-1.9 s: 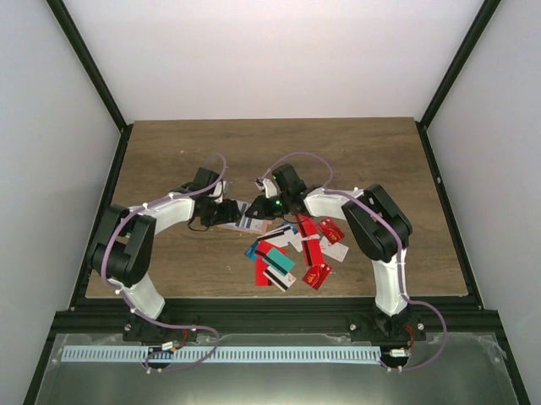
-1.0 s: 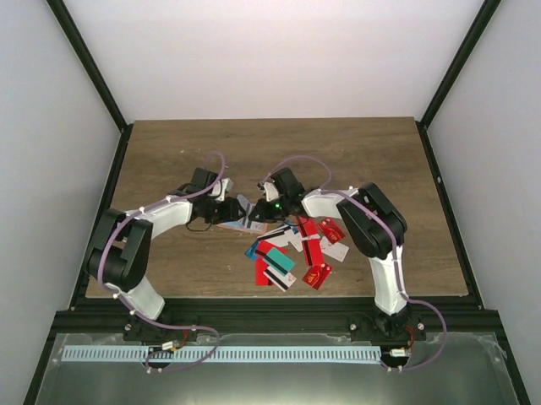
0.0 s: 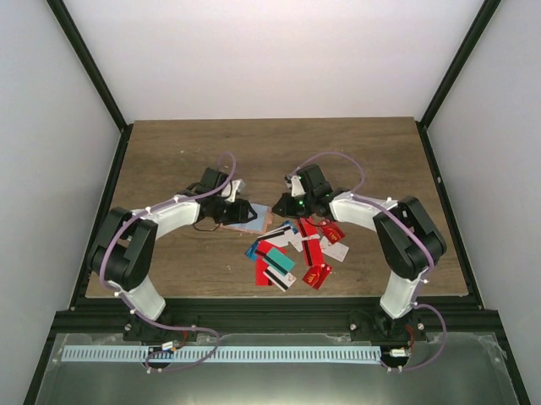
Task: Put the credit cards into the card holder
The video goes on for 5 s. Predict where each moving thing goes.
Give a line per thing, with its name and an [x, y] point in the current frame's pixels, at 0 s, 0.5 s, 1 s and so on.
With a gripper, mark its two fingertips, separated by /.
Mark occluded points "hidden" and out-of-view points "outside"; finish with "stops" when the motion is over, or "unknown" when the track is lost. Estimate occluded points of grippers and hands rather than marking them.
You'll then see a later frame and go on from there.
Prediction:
white card with black stripe: [280, 278] [280, 278] [280, 278] [280, 278] [280, 278] [281, 278] [283, 280] [289, 284] [291, 290] stops
teal card with black stripe: [279, 262] [279, 262] [279, 262] [279, 262] [280, 263] [282, 265] [283, 270] [283, 280] [285, 287] stops
red card with black stripe: [265, 271] [265, 271] [265, 271] [265, 271] [265, 271] [265, 272] [269, 275] [276, 282] [278, 288] stops
red card with patterned face: [270, 252] [270, 252] [270, 252] [270, 252] [271, 252] [273, 252] [276, 253] [280, 257] [284, 262] stops
robot's left gripper: [245, 217]/[256, 216] [237, 216]/[245, 215] [245, 229]/[255, 229] [258, 257]/[272, 259] [261, 257]/[275, 258] [264, 256]/[278, 257] [267, 259]/[280, 260] [272, 265]/[284, 265] [276, 270]/[287, 270] [273, 263]/[284, 265] [276, 274]/[285, 277]
robot's right gripper: [273, 210]/[275, 210] [275, 211]/[277, 212] [282, 236]/[287, 236] [287, 266]/[295, 265] [288, 257]/[292, 256] [288, 261]/[291, 261] [286, 261]/[289, 261] [286, 271]/[289, 271] [292, 280]/[295, 280] [299, 286]/[310, 289] [300, 300]/[311, 306]

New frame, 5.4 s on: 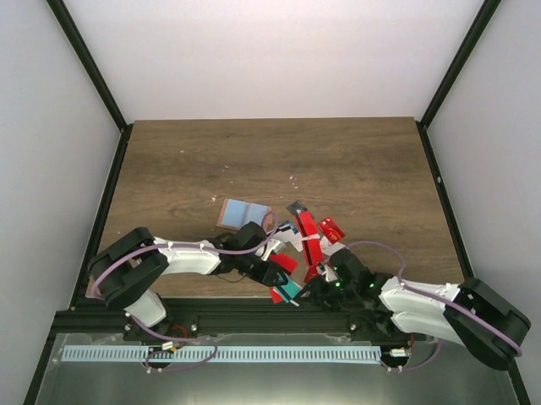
white card with black stripe: [291, 292] [297, 283] [304, 274] [306, 255] [298, 206] [288, 186] [281, 186] [276, 187] [256, 183] [231, 192] [236, 205]
teal card with black stripe: [287, 288] [281, 287] [275, 286] [270, 285] stops
robot's left gripper: [279, 280]/[287, 283] [281, 281]/[289, 284] [281, 276]/[289, 279] [279, 264]/[288, 266] [270, 218]/[278, 216] [271, 203]/[275, 200] [275, 199]/[277, 198] [273, 194]/[274, 194] [264, 189]/[264, 189] [224, 193]/[224, 193] [234, 208]/[235, 207]
robot's right gripper: [296, 297]/[304, 303] [297, 296]/[298, 297] [301, 288]/[301, 288] [313, 266]/[313, 266] [301, 218]/[301, 219] [291, 200]/[291, 200] [285, 201]/[285, 201] [281, 202]/[281, 202] [279, 203]/[281, 206] [264, 212]/[271, 214] [253, 220]/[261, 222]

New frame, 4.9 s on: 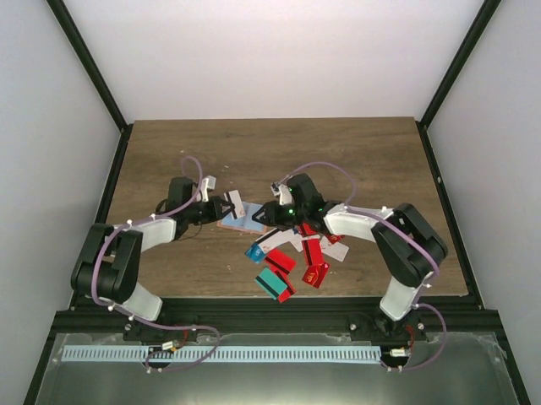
white card with black stripe: [235, 204] [238, 207] [239, 208] [242, 211] [242, 213] [242, 215] [244, 215] [244, 214] [244, 214] [245, 214] [249, 214]
robot's left gripper: [233, 206]/[234, 206] [236, 208]/[236, 208] [238, 209]/[238, 209] [241, 209]/[241, 209] [242, 215]/[242, 215] [240, 216]/[240, 216] [241, 217]/[241, 216] [242, 215]/[243, 215] [240, 215]/[240, 215] [240, 217]/[240, 217] [245, 216]/[245, 216]

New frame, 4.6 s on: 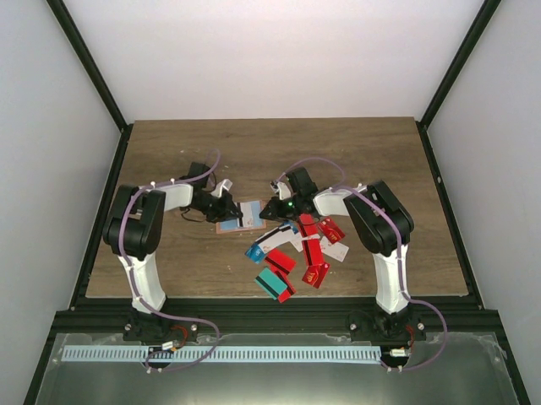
robot's left gripper: [241, 217]/[241, 216] [246, 216]/[246, 215] [249, 215]/[249, 215] [246, 216]/[251, 214] [238, 220]/[248, 216] [240, 221]/[251, 218] [242, 220]/[253, 218] [247, 231]/[258, 232] [266, 255]/[274, 257] [269, 269]/[276, 271] [271, 275]/[277, 277]
robot's right gripper: [261, 216]/[263, 216] [261, 216]/[263, 217] [261, 216]/[263, 217] [261, 216]/[263, 216] [261, 215]/[263, 215] [261, 215]/[263, 215] [262, 214]/[265, 214] [270, 236]/[281, 237] [281, 283]/[294, 289] [284, 295]/[293, 301] [284, 296]/[290, 301]

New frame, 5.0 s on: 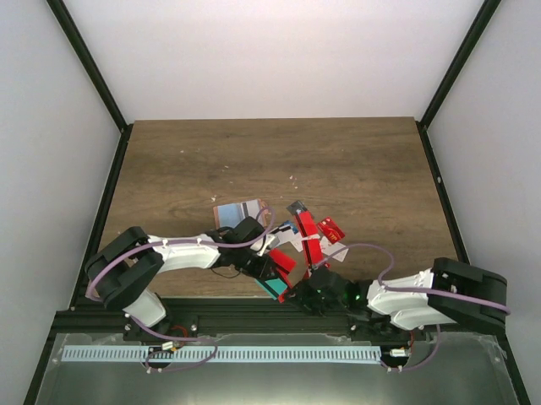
teal card with black stripe: [271, 284] [271, 284] [271, 284] [270, 282] [271, 274] stops
red card with black stripe: [282, 287] [282, 287] [281, 286] [282, 281] [291, 269] [291, 237] [292, 205] [281, 199] [271, 197] [264, 209] [266, 216]
red card with patterned face: [280, 261] [280, 261] [280, 261] [281, 260] [286, 254] [287, 248] [288, 242] stops
robot's left gripper: [271, 275]/[277, 277] [273, 276]/[279, 278] [274, 277]/[280, 279] [275, 278]/[281, 280] [275, 273]/[281, 275] [272, 249]/[280, 249] [266, 221]/[274, 220] [272, 208]/[275, 208] [267, 202]/[267, 202] [261, 213]/[261, 213] [264, 220]/[264, 220]
robot's right gripper: [284, 296]/[290, 300] [283, 296]/[287, 300] [282, 296]/[284, 298] [284, 290]/[285, 290] [292, 279]/[292, 279] [306, 247]/[307, 247] [293, 219]/[293, 219] [282, 214]/[282, 214] [275, 215]/[279, 217] [282, 209]/[287, 207] [276, 220]/[276, 217]

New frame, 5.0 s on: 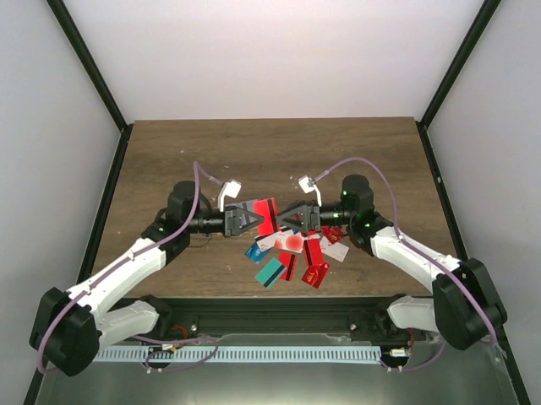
red card with black stripe: [266, 216] [263, 215] [253, 209] [245, 206] [241, 206] [238, 209] [235, 213] [230, 214] stops
robot's left gripper: [263, 220]/[264, 220] [262, 218]/[264, 219] [221, 211]/[233, 209] [207, 219]/[213, 217] [211, 224]/[215, 223] [214, 226]/[217, 226] stops
robot's right gripper: [277, 220]/[278, 217] [269, 215]/[269, 214] [256, 209]/[257, 209] [248, 207]/[248, 207] [244, 207]/[244, 207] [241, 210]/[241, 210] [238, 214]/[238, 214] [233, 214]/[233, 214] stops

